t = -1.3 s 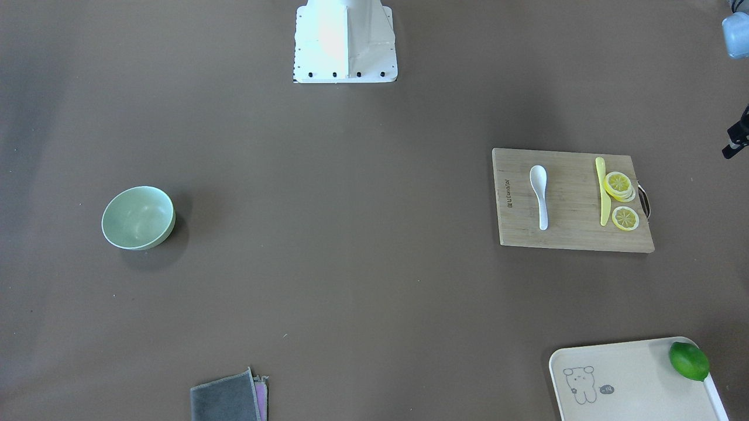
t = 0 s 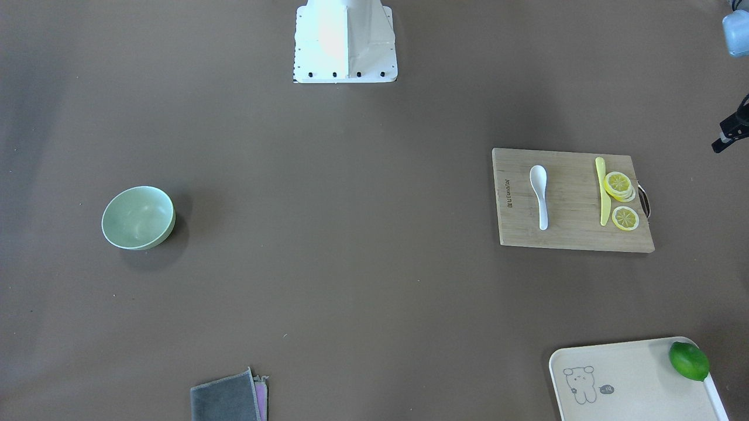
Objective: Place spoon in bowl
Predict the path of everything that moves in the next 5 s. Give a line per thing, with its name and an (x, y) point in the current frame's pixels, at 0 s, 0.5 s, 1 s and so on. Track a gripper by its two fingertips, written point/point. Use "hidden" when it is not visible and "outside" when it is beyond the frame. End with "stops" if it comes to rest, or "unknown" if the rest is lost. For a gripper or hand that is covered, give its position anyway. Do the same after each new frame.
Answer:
white ceramic spoon: (540, 194) (540, 194) (540, 194) (540, 194) (540, 194) (539, 194) (538, 193) (531, 190) (521, 187) (507, 185) (470, 180)
pale green bowl: (138, 218) (138, 218) (138, 218) (138, 218) (138, 218) (138, 218) (138, 218) (138, 218) (138, 218) (157, 215) (231, 205)
robot's left gripper: outside/(713, 153) outside/(713, 152) (732, 169)/(688, 160) (631, 188)/(590, 185) (578, 204)/(539, 201) (558, 207)/(527, 205) (545, 208)/(530, 207) (529, 202)/(521, 201) (520, 199)/(512, 197) (512, 198)/(504, 197) (486, 195)/(478, 194)
robot's right gripper: outside outside outside outside (2, 182)/outside (41, 195)/outside (49, 199)/(6, 211) (74, 213)/(34, 223) (120, 218)/(81, 226) (130, 223)/(107, 227) (164, 227)/(162, 227)

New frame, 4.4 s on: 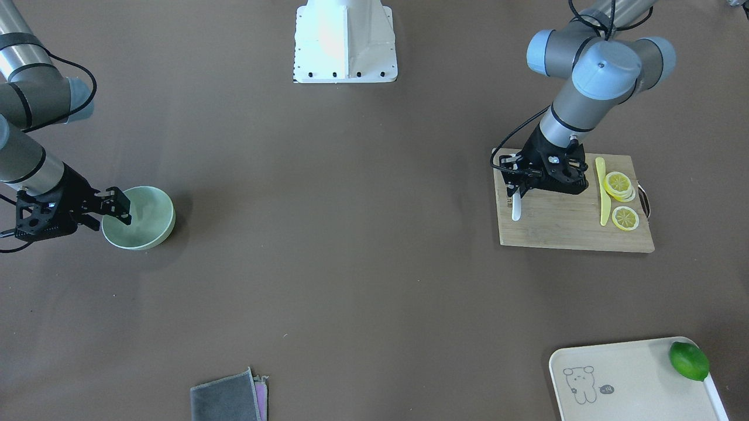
white ceramic spoon: (516, 186) (479, 181) (442, 176) (411, 178) (387, 189) (363, 200) stops
pale green bowl: (138, 218) (212, 208) (286, 198) (331, 192) (344, 190) (357, 188) stops
robot's left gripper: (514, 198)/(507, 197) (494, 196)/(487, 195) (453, 190)/(445, 189) (400, 174)/(392, 173) (372, 173)/(364, 172) (362, 195)/(354, 194) (434, 215)/(394, 208) (587, 221)/(544, 208) (747, 206)/(695, 190) outside outside
robot's right gripper: (131, 221)/(100, 227) (144, 227)/(141, 228) (253, 215)/(251, 215) (323, 192)/(321, 192) (328, 192)/(309, 194) (246, 193)/(208, 198) (176, 198)/(137, 202) (68, 201)/(25, 209) outside outside outside

